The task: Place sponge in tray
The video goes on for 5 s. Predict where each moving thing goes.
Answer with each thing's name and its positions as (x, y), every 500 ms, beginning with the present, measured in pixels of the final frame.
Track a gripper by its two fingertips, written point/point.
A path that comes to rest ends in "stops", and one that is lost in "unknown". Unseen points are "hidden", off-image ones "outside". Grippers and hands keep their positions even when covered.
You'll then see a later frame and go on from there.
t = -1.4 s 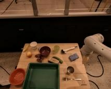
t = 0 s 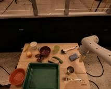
robot's right gripper: (81, 62)/(78, 51) (80, 61)/(77, 51) (80, 61)/(77, 51) (79, 62)/(76, 52) (79, 62)/(76, 53) (79, 63)/(76, 53) (79, 63)/(76, 54) (79, 63)/(76, 54) stops

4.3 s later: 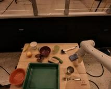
robot's right gripper: (79, 63)/(76, 54) (79, 63)/(76, 54) (80, 64)/(76, 55) (80, 64)/(76, 55) (80, 64)/(76, 55) (80, 64)/(76, 55) (80, 64)/(76, 55) (80, 64)/(75, 54) (79, 63)/(73, 54) (78, 63)/(72, 54) (78, 63)/(73, 55)

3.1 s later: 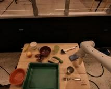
robot's right gripper: (80, 64)/(76, 55) (80, 64)/(75, 54) (78, 63)/(73, 54) (78, 63)/(72, 54) (78, 63)/(73, 55) (78, 62)/(74, 56) (77, 61)/(75, 58) (77, 58)/(76, 57) (77, 57)/(77, 56) (77, 56)/(77, 55) (76, 55)/(76, 55)

